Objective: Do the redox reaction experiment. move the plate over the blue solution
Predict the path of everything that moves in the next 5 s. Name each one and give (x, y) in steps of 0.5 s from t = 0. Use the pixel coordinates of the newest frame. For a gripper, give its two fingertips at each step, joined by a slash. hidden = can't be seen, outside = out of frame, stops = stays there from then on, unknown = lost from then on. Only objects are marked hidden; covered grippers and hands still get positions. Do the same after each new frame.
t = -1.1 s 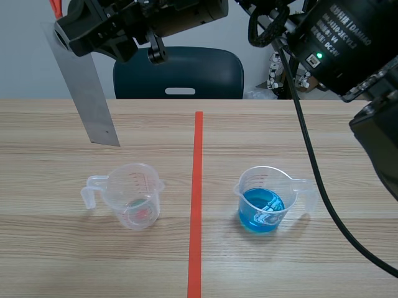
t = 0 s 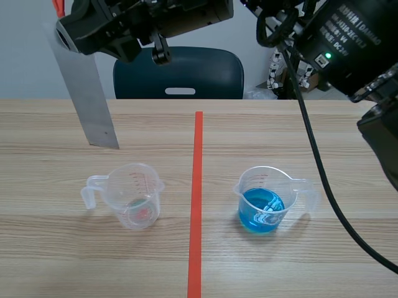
metal plate with red strap: (83, 83) (127, 84) (192, 78) (245, 112) (273, 120) (276, 121) (282, 107) stops
left gripper: outside outside outside outside (58, 216)/(57, 208) (124, 186)/(122, 179) (187, 177)/(185, 171) (210, 171)/(207, 166) (218, 170)/(216, 164) (237, 167)/(234, 161) (239, 166)/(237, 161)
right gripper: (58, 32)/(62, 26) (112, 37)/(116, 30) (188, 36)/(192, 29) (244, 77)/(249, 70) (273, 86)/(277, 78) (275, 86)/(280, 77) (282, 71)/(288, 62) stops

